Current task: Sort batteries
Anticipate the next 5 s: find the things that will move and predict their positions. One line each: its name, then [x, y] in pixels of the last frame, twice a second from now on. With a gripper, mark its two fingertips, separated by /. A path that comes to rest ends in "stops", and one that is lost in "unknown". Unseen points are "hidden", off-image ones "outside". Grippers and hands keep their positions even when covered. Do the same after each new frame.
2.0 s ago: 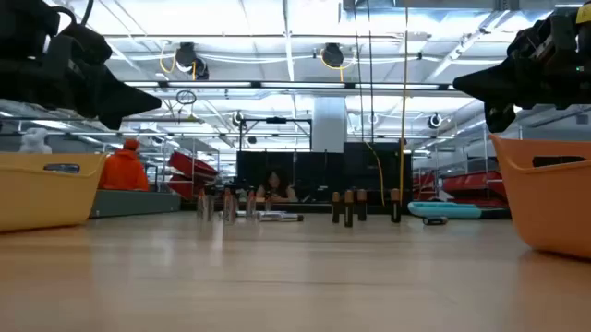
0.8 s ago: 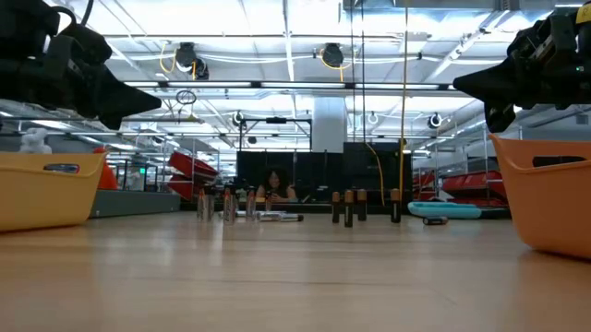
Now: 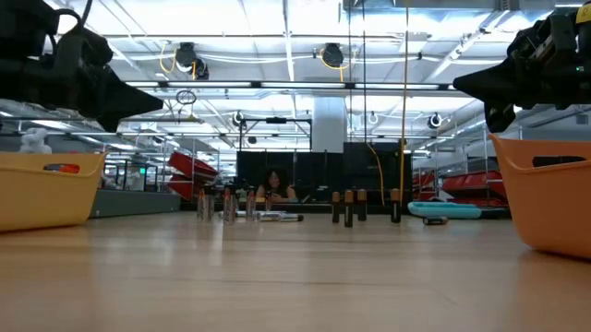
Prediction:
silver and black battery: [211, 204] [211, 204] [211, 204] [211, 204] [211, 204] [211, 204] [211, 204] [211, 204] [211, 204] [214, 206] [230, 214]
robot's left gripper: [161, 106]/[161, 106] [161, 111]/[161, 111] [161, 101]/[161, 100] [178, 77]/[178, 77] [208, 87]/[208, 87] [211, 123]/[211, 123] [210, 149]/[214, 151] [212, 169]/[213, 170] [214, 178]/[216, 179] [212, 203]/[213, 205] [213, 213]/[215, 215]
robot's right gripper: [454, 82]/[454, 82] [451, 81]/[451, 81] [450, 80]/[450, 80] [451, 59]/[451, 59] [430, 97]/[430, 97] [385, 108]/[385, 108] [356, 118]/[357, 118] [359, 128]/[363, 128] [360, 134]/[366, 134] stops

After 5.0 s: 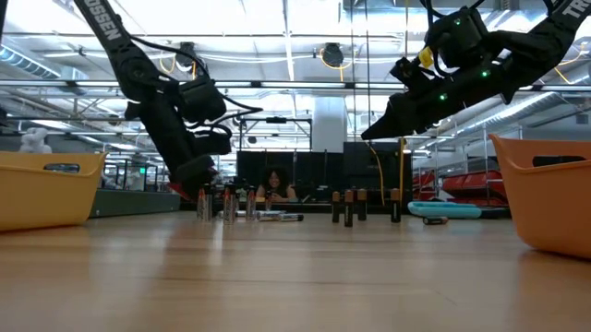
yellow plastic basket: [46, 191] [46, 191] [52, 191] [61, 191] [70, 192] stops
robot's left gripper: [213, 213]/[215, 215] [220, 186]/[220, 186] [107, 118]/[107, 113] [37, 187]/[40, 174] [84, 207]/[89, 198] [151, 109]/[156, 92] [182, 141]/[186, 137] [191, 152]/[195, 151] [200, 180]/[202, 177] [205, 195]/[208, 192] [205, 205]/[207, 204]
robot's right gripper: [362, 136]/[368, 135] [362, 135]/[368, 134] [362, 135]/[368, 134] [360, 134]/[365, 134] [363, 140]/[367, 138] [363, 142]/[367, 139] [363, 141]/[366, 139] [367, 146]/[370, 143] stops

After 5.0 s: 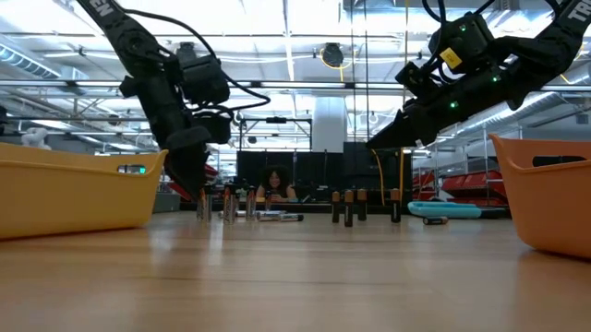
yellow plastic basket: [74, 192] [74, 192] [74, 192] [74, 192] [75, 190] [81, 181] [86, 172] [90, 170] [93, 173] [96, 169] [108, 149]
silver and red battery: [200, 205] [209, 185] [143, 163] [77, 140] [25, 122] hidden hidden hidden hidden hidden hidden
robot's left gripper: [205, 205]/[207, 204] [215, 183]/[216, 182] [148, 42]/[149, 36] [76, 85]/[75, 78] [35, 123]/[29, 118] [32, 166]/[2, 159] [118, 208]/[108, 204] [178, 170]/[189, 160] [212, 140]/[222, 135] [146, 150]/[145, 146] [91, 154]/[84, 152]

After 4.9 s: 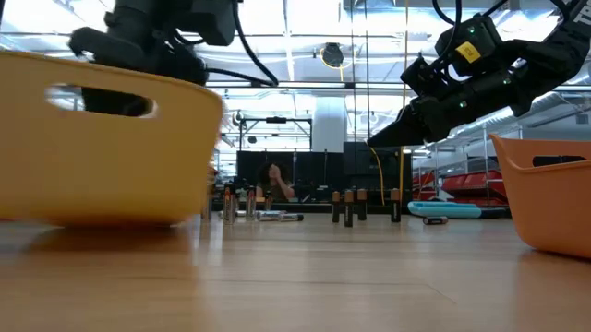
yellow plastic basket: [103, 143] [126, 173] stops
robot's left gripper: [103, 156]/[97, 153] [101, 137]/[95, 132] [180, 146]/[181, 144] [215, 173]/[218, 173] [224, 197]/[228, 198] [233, 199]/[237, 201] [237, 203]/[238, 203] [246, 179]/[246, 179] [242, 87]/[242, 83] [174, 115]/[174, 109] [136, 161]/[135, 159]
robot's right gripper: [367, 143]/[368, 142] [366, 141]/[367, 140] [367, 143]/[368, 142] [370, 149]/[370, 146] [371, 152]/[371, 149] stops

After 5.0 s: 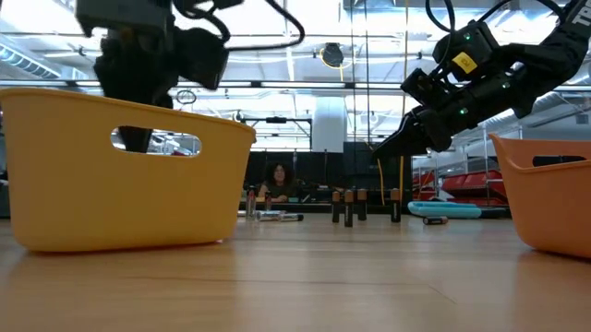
yellow plastic basket: [126, 173] [108, 173] [94, 175] [86, 178] stops
silver and red battery: hidden hidden [206, 204] [206, 204] [206, 204] [206, 204] [206, 204] [206, 204] [206, 204] [208, 183] hidden
robot's left gripper: [136, 161]/[135, 159] [34, 198]/[28, 198] [67, 188]/[44, 195] [114, 156]/[92, 165] [192, 113]/[186, 117] [226, 149]/[228, 149] [220, 176]/[220, 178] [209, 200]/[209, 202] [213, 207]/[213, 208] [206, 206]/[205, 206] [187, 110]/[188, 105]

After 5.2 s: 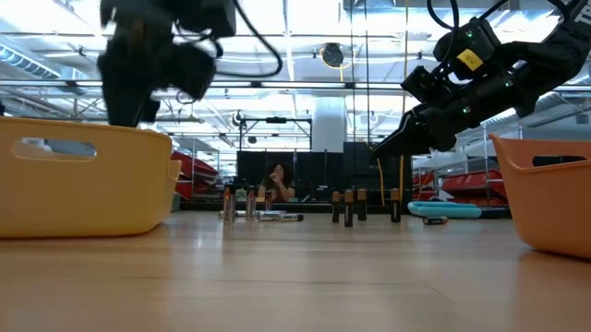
yellow plastic basket: [85, 179] [85, 179] [85, 179] [85, 179] [85, 179] [85, 179] [85, 179] [85, 179] [86, 167] [85, 161] [82, 181]
silver and red battery: [229, 204] [229, 204] [229, 204] [229, 204] [229, 204] [229, 204] [229, 204] [229, 174] [230, 129] hidden hidden
robot's left gripper: [120, 146]/[120, 143] [160, 135]/[162, 121] [224, 170]/[226, 171] [238, 169]/[240, 167] [243, 199]/[243, 202] [246, 212]/[245, 217] [243, 227]/[243, 232] [241, 227]/[242, 228] [198, 123]/[198, 120] [121, 215]/[126, 210] [159, 166]/[161, 155]

